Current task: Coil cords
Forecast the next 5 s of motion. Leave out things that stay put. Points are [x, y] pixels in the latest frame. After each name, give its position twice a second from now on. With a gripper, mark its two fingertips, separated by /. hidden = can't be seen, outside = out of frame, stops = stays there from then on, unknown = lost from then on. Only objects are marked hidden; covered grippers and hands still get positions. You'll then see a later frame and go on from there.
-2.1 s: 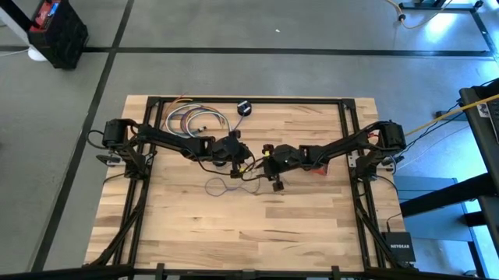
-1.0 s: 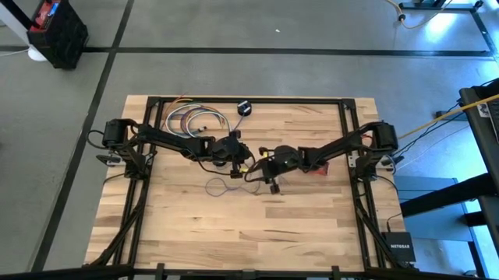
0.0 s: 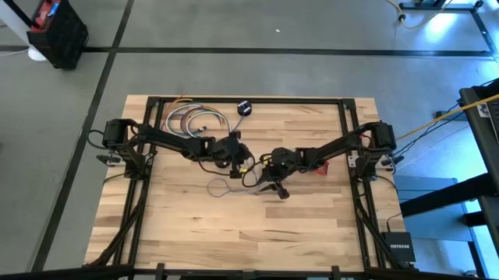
thin gray cord: [235, 180] [235, 181] [235, 181] [235, 181] [235, 181] [236, 181] [237, 180] [238, 179] [238, 179] [239, 175] [245, 169]
robot's right gripper: [260, 192]/[257, 186] [271, 181]/[269, 175] [264, 183]/[263, 177] [257, 175]/[256, 169] [257, 172]/[257, 171] [260, 169]/[259, 169] [260, 172]/[260, 171] [263, 168]/[262, 164] [260, 171]/[260, 168] [264, 165]/[264, 165] [267, 162]/[267, 162]

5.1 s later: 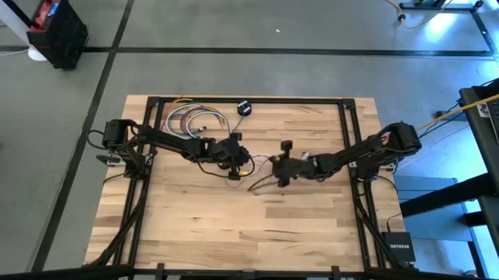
thin gray cord: [246, 168] [251, 162] [252, 164] [251, 164] [250, 164] [250, 164] [253, 164] [255, 167] [257, 173] stops
black round power adapter: [225, 163] [232, 161] [235, 161] [235, 161] [236, 161] [236, 161] [237, 161] [237, 161] hidden hidden hidden
robot's left gripper: [251, 156]/[251, 157] [253, 157]/[253, 157] [253, 154]/[253, 160] [257, 155]/[258, 163] [262, 157]/[262, 165] [263, 154]/[265, 161] [266, 166]/[266, 171] [262, 186]/[261, 187] [261, 182]/[261, 182] [256, 174]/[256, 174] [256, 180]/[256, 180]
robot's right gripper: [269, 158]/[269, 158] [274, 150]/[274, 150] [273, 151]/[273, 151] [273, 152]/[273, 152] [272, 152]/[272, 152] [272, 152]/[272, 152] [271, 152]/[271, 152] [272, 151]/[272, 151] [272, 154]/[272, 154] [276, 155]/[277, 146] [273, 157]/[274, 147]

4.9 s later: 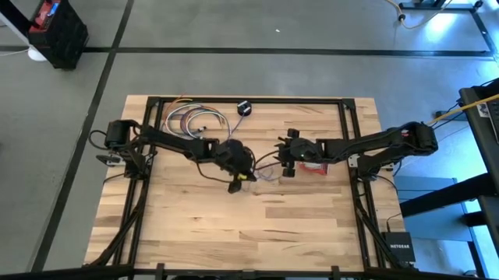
thin gray cord: [259, 173] [259, 173] [259, 173] [259, 173] [259, 175] [260, 179] [260, 180] [260, 180] [260, 181] [259, 184] [257, 188]
robot's left gripper: [256, 179]/[256, 180] [257, 181]/[257, 181] [257, 181]/[257, 181] [257, 181]/[257, 181] [257, 181]/[257, 181] [255, 191]/[255, 191] [254, 192]/[254, 192] [256, 187]/[256, 187] [257, 187]/[257, 187] [254, 178]/[255, 185] [260, 172]/[261, 179]
robot's right gripper: [274, 157]/[275, 147] [269, 154]/[270, 144] [269, 154]/[269, 144] [269, 154]/[269, 144] [272, 161]/[272, 148] [278, 187]/[276, 174] [272, 192]/[270, 180] [267, 194]/[265, 182] [265, 188]/[265, 183] [270, 187]/[270, 187] [274, 199]/[274, 199]

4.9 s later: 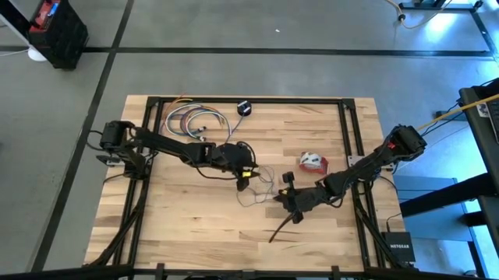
thin gray cord: [257, 188] [257, 188] [258, 188] [261, 189] [265, 189] [268, 191] [269, 195] [267, 201] [265, 207] stops
robot's left gripper: [259, 167]/[260, 175] [265, 179]/[265, 185] [269, 188]/[270, 193] [271, 189]/[271, 193] [269, 175]/[269, 176] [265, 164]/[265, 164] [264, 162]/[264, 162] [266, 165]/[266, 165] [261, 183]/[261, 183] [259, 186]/[259, 187] [259, 186]/[259, 187]
robot's right gripper: [274, 198]/[274, 198] [274, 200]/[274, 199] [274, 199]/[274, 199] [274, 199]/[274, 199] [276, 209]/[276, 209] [283, 226]/[283, 226] [293, 237]/[293, 236] [293, 201]/[293, 191] [288, 178]/[290, 169] [272, 179]/[271, 170] [268, 176]/[267, 172]

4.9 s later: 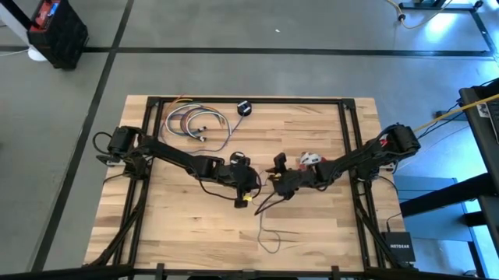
black round power adapter: [238, 159] [238, 159] [239, 159] [240, 159] [240, 158] [241, 158] [241, 158] [241, 158] [243, 158] [249, 159] [254, 159]
robot's left gripper: [259, 186]/[259, 187] [256, 181]/[256, 182] [252, 169]/[252, 169] [256, 168]/[256, 169] [256, 167]/[256, 168] [256, 168]/[256, 168] [257, 171]/[257, 172] [256, 172]/[257, 172] [258, 171]/[258, 171] [263, 161]/[263, 161] [266, 161]/[266, 161]
robot's right gripper: [268, 178]/[266, 171] [264, 170]/[264, 170] [259, 172]/[259, 172] [255, 180]/[255, 178] [264, 181]/[264, 172] [275, 160]/[276, 151] [265, 163]/[264, 155] [267, 157]/[267, 156] [261, 163]/[261, 163] [259, 171]/[259, 171] [258, 175]/[259, 171]

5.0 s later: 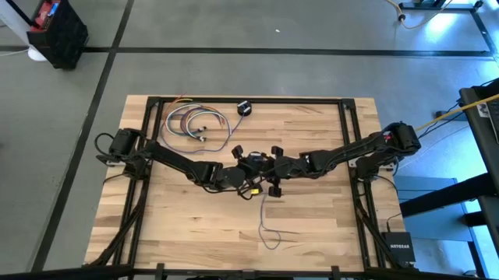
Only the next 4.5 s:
thin gray cord: [265, 205] [266, 204] [266, 204] [266, 202] [266, 201] [266, 199] [266, 198] [266, 196] stops
black round power adapter: [254, 159] [256, 159] [258, 161] [261, 162] stops
robot's left gripper: [266, 161]/[266, 161] [265, 161]/[266, 161] [268, 160]/[268, 160] [269, 159]/[269, 159] [269, 159]/[269, 159] [269, 159]/[269, 160] [269, 161]/[269, 162] [268, 168]/[268, 168] [258, 172]/[258, 173] [254, 169]/[257, 176]
robot's right gripper: [258, 175]/[259, 171] [263, 182]/[263, 174] [263, 187]/[262, 179] [263, 184]/[263, 175] [272, 179]/[271, 171] [278, 165]/[278, 156] [271, 158]/[271, 154] [273, 154]/[273, 154] [277, 148]/[277, 148] [279, 149]/[279, 148]

